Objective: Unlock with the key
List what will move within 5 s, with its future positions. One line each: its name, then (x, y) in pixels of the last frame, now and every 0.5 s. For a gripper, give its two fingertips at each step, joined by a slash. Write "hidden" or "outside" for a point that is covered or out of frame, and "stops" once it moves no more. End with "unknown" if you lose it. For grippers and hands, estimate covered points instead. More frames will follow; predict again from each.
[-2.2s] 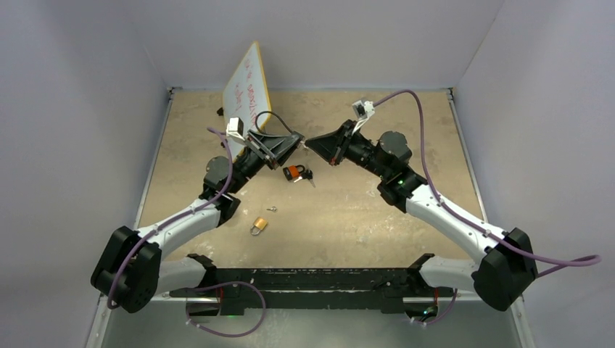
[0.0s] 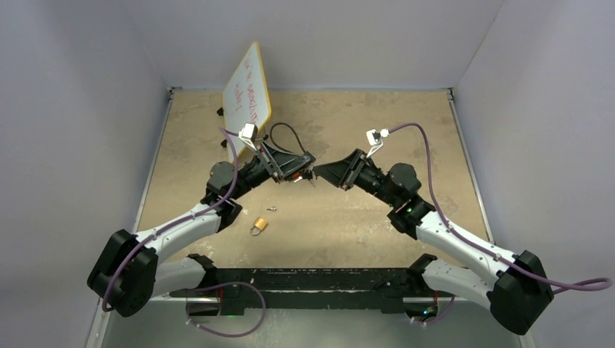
robot's left gripper: (309, 159)/(309, 157) (309, 161)/(309, 159) (309, 163)/(309, 161) (307, 160)/(307, 158) (294, 150)/(295, 150) (297, 155)/(298, 154) (300, 158)/(300, 157) (299, 156)/(299, 155) (300, 152)/(300, 150) (303, 155)/(304, 154) (303, 155)/(305, 156)
robot's right gripper: (314, 167)/(316, 167) (314, 166)/(314, 166) (315, 171)/(315, 171) (312, 168)/(312, 168) (316, 171)/(316, 171) (315, 167)/(318, 165) (308, 166)/(309, 166) (305, 164)/(305, 164) (301, 156)/(301, 156) (313, 155)/(315, 157) (311, 172)/(315, 174)

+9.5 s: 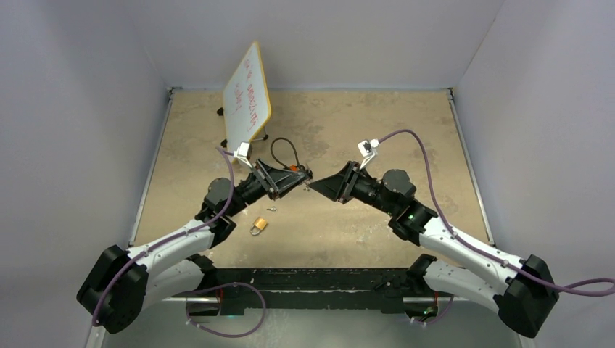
black cable lock: (288, 164) (286, 162) (282, 158) (271, 144) (268, 139) (273, 143) (278, 146) stops
small silver keys: (307, 185) (307, 183) (303, 178) (294, 164) (290, 159) (295, 163) (302, 168) stops
robot's left gripper: (303, 176)/(303, 173) (302, 173)/(302, 171) (298, 168)/(298, 165) (288, 151)/(288, 150) (289, 150)/(287, 147) (291, 153)/(290, 151) (293, 156)/(293, 154) stops
robot's right gripper: (311, 184)/(313, 183) (308, 182)/(308, 182) (302, 174)/(302, 174) (292, 156)/(292, 156) (289, 153)/(289, 153) (294, 160)/(294, 160) (309, 166)/(311, 168) (303, 175)/(304, 175) stops

